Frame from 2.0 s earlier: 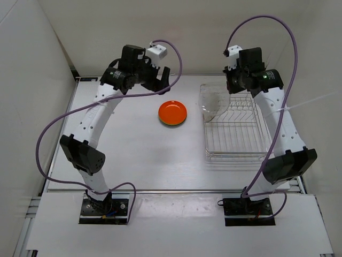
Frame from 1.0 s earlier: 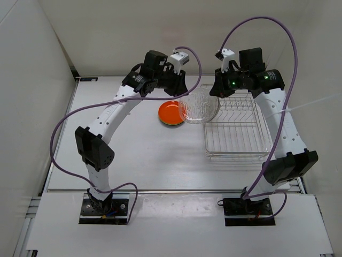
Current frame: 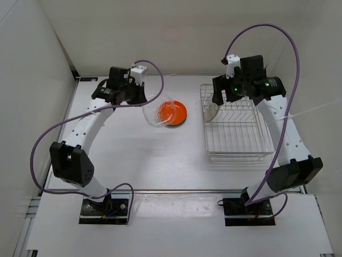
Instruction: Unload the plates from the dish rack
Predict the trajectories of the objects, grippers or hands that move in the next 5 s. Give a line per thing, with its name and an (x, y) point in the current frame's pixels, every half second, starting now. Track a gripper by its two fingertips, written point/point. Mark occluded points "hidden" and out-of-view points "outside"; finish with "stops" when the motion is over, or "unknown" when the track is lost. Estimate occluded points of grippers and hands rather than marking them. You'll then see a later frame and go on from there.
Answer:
clear glass plate: (159, 110) (170, 135) (174, 145) (174, 150) stops
robot's left gripper: (147, 102)/(147, 102) (161, 126)/(161, 126) (165, 135)/(165, 135) (166, 139)/(166, 139) (165, 139)/(168, 140) (160, 129)/(167, 133) (146, 102)/(158, 109) (139, 101)/(152, 109) (136, 102)/(150, 109) stops
robot's right gripper: (213, 100)/(229, 94) (226, 100)/(244, 94) (229, 99)/(246, 93) (229, 99)/(246, 93) (228, 100)/(246, 94) (228, 101)/(246, 96) (219, 96)/(231, 91) (215, 97)/(222, 94) (217, 99)/(221, 98) (220, 100)/(220, 100) (222, 100)/(222, 100)

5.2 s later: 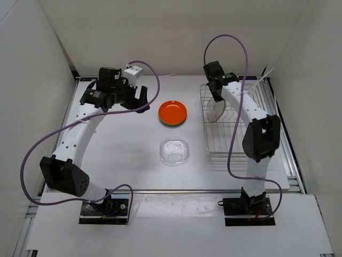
smoky grey glass plate: (216, 109) (233, 95) (226, 93) (213, 95) (211, 96) (212, 95) (211, 95) (209, 93) (193, 113) (175, 135) (175, 137)
robot's left gripper: (135, 100)/(149, 107) (142, 81)/(157, 86) (179, 89)/(189, 89) (192, 84)/(199, 85) (195, 86)/(201, 87) (197, 89)/(198, 89) (199, 88)/(199, 88) (196, 87)/(196, 87) (177, 99)/(177, 99) (165, 124)/(165, 124) (165, 127)/(165, 127)
robot's right gripper: (226, 98)/(226, 98) (248, 81)/(248, 81) (245, 82)/(245, 82) (226, 87)/(226, 87) (225, 87)/(225, 87) (226, 86)/(226, 86) (226, 87)/(226, 86) (214, 93)/(232, 88) (228, 91)/(249, 86) (231, 92)/(253, 87) (231, 93)/(253, 88)

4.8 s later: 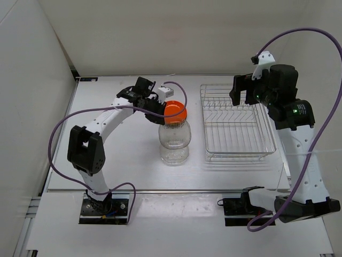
smoky grey glass plate: (175, 134) (175, 141) (174, 145) (174, 148) (175, 149) stops
robot's left gripper: (165, 124)/(165, 124) (165, 132)/(165, 132) (164, 135)/(165, 135) (165, 138)/(165, 138) (165, 139)/(166, 140) (164, 138)/(167, 139) (135, 102)/(150, 107) (92, 93)/(111, 93) (76, 97)/(95, 93) (77, 97)/(96, 93) (79, 98)/(97, 94)
robot's right gripper: (231, 93)/(253, 88) (231, 94)/(253, 89) (230, 94)/(252, 89) (231, 94)/(253, 89) (233, 94)/(255, 89) (233, 94)/(255, 89) (238, 96)/(259, 94) (257, 98)/(279, 100) (266, 97)/(287, 100) stops

